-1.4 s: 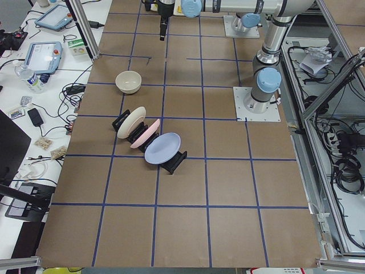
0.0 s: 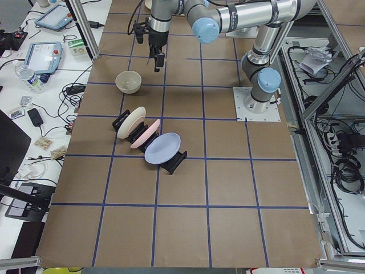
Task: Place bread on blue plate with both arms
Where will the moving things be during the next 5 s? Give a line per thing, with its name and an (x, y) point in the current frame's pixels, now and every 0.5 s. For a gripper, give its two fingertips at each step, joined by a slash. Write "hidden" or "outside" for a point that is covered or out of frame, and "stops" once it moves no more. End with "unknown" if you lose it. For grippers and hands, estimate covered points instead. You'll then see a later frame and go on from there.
blue plate: (163, 148) (163, 148) (163, 148) (163, 148) (163, 148) (168, 146) (178, 132) (175, 97) (171, 67) (167, 59) (166, 55)
left gripper: (157, 72)/(159, 68) (161, 100)/(164, 96) (166, 128)/(169, 124) (170, 156)/(174, 152) (173, 156)/(176, 153) (178, 153)/(180, 151) (186, 142)/(188, 139) (177, 109)/(180, 107) (170, 81)/(173, 79) (169, 70)/(171, 68) (167, 63)/(168, 61)

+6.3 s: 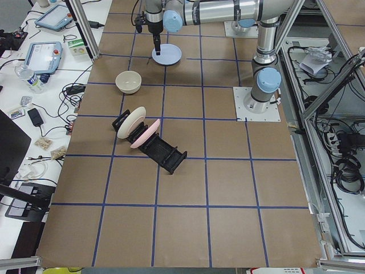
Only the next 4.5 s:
yellow ridged bread: hidden hidden (168, 36) (168, 44) (167, 51) stops
left gripper: (158, 55)/(159, 53) (159, 45)/(160, 43) (160, 35)/(161, 33) (161, 44)/(161, 41) (161, 52)/(161, 49) (161, 55)/(161, 52) (159, 41)/(159, 38) outside outside outside

